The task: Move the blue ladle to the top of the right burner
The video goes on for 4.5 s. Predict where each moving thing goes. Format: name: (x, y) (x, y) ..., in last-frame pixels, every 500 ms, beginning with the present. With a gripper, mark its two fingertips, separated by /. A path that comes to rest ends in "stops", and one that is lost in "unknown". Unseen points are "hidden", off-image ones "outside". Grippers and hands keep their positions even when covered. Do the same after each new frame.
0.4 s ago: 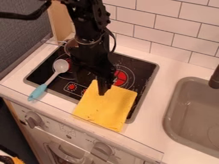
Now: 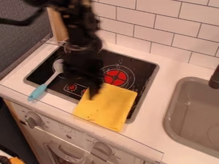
ladle with blue handle: (49, 79) (50, 79) (51, 78) (50, 77) (48, 76) (48, 73) (62, 63) (116, 53) (129, 59) (127, 65)
black robot gripper: (69, 86)/(92, 99) (49, 88)/(71, 99) (28, 90)/(50, 99) (23, 89)/(42, 96) (28, 86)/(41, 91) (33, 86)/(43, 89) (52, 79)/(62, 82) (107, 69)/(117, 71) (120, 75)/(130, 77) (110, 82)/(132, 87)

